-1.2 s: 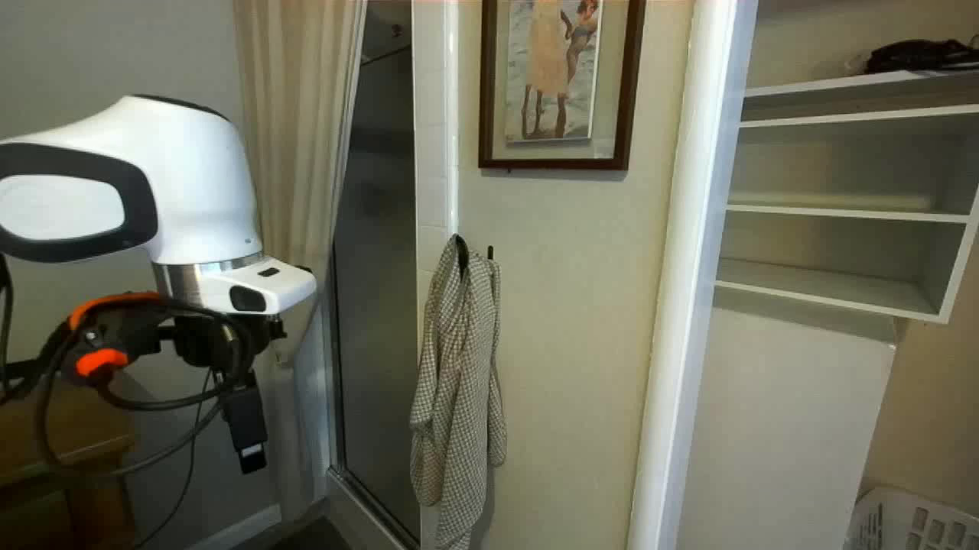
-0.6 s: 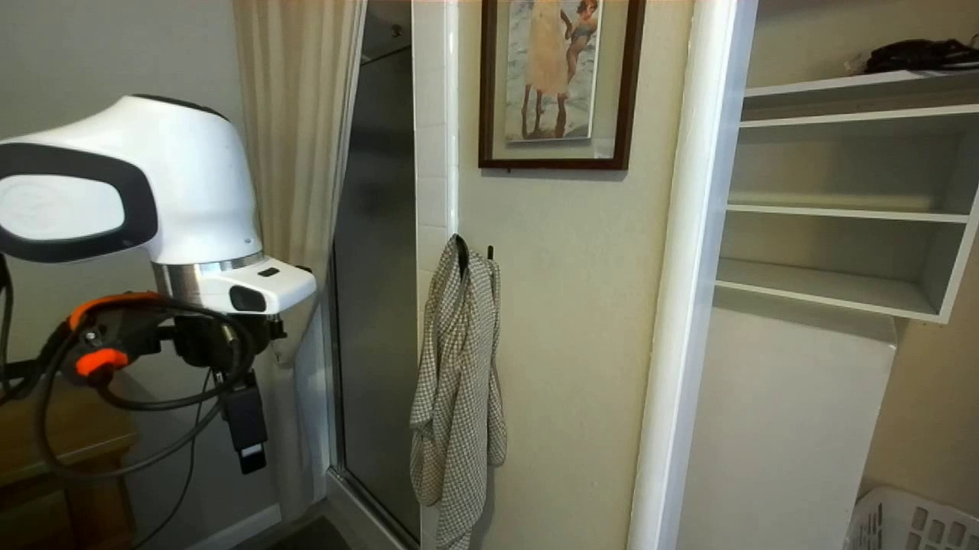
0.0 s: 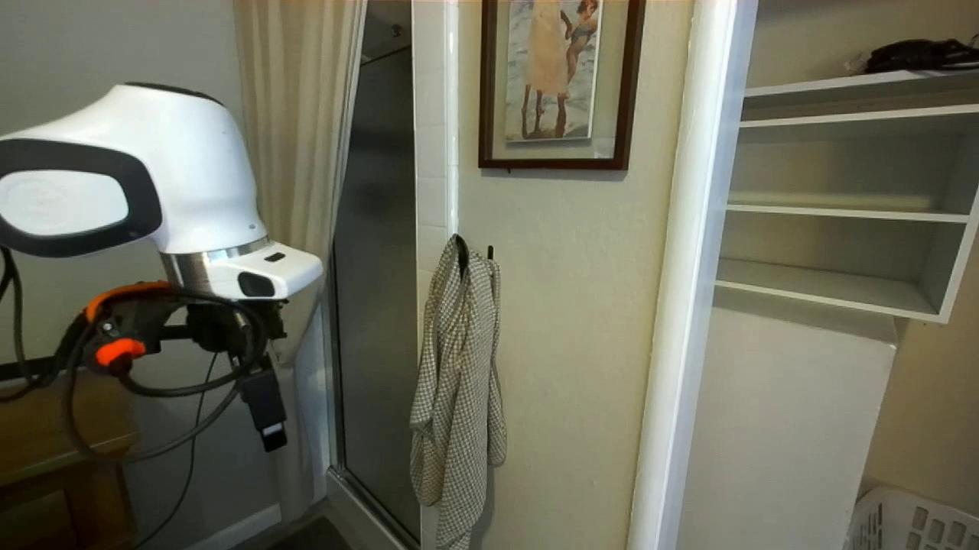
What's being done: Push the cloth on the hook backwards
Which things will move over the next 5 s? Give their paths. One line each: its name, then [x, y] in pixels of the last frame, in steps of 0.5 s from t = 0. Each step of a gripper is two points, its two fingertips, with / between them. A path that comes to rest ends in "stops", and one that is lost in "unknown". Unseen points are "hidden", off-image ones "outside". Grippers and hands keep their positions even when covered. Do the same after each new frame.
gripper: [273, 447]/[261, 406] [345, 352]/[330, 319] [386, 302]/[376, 270] [408, 269]/[393, 243] [410, 262]/[393, 239] [416, 264]/[395, 243] [444, 264]/[416, 250] [455, 259]/[429, 248] [452, 258]/[440, 253] [448, 255]/[446, 254] [431, 231]/[429, 230]

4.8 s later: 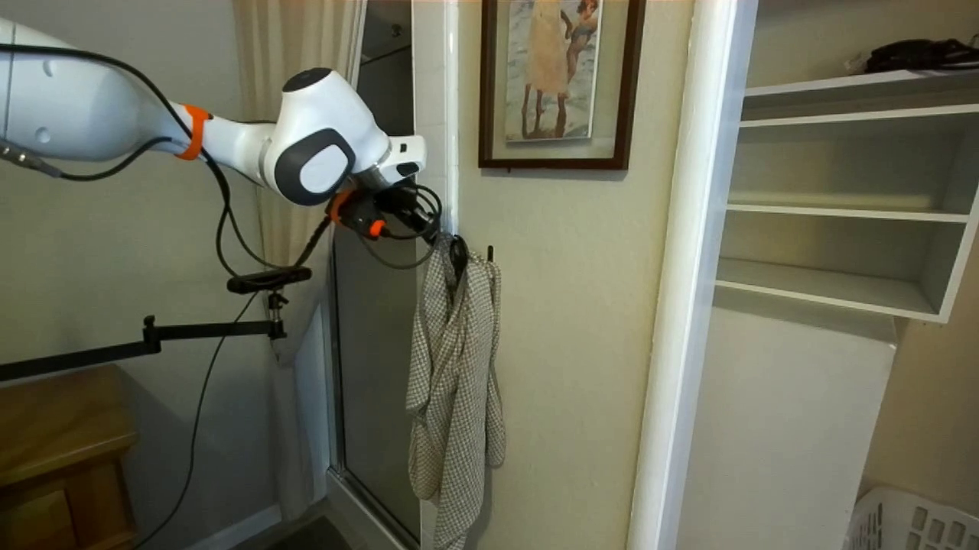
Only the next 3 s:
gripper: [436, 243]/[434, 242] [435, 231]/[433, 230] [444, 260]/[442, 259] [447, 276]/[445, 274] [441, 274]/[430, 264] [425, 226]/[404, 213] [422, 176]/[405, 166]

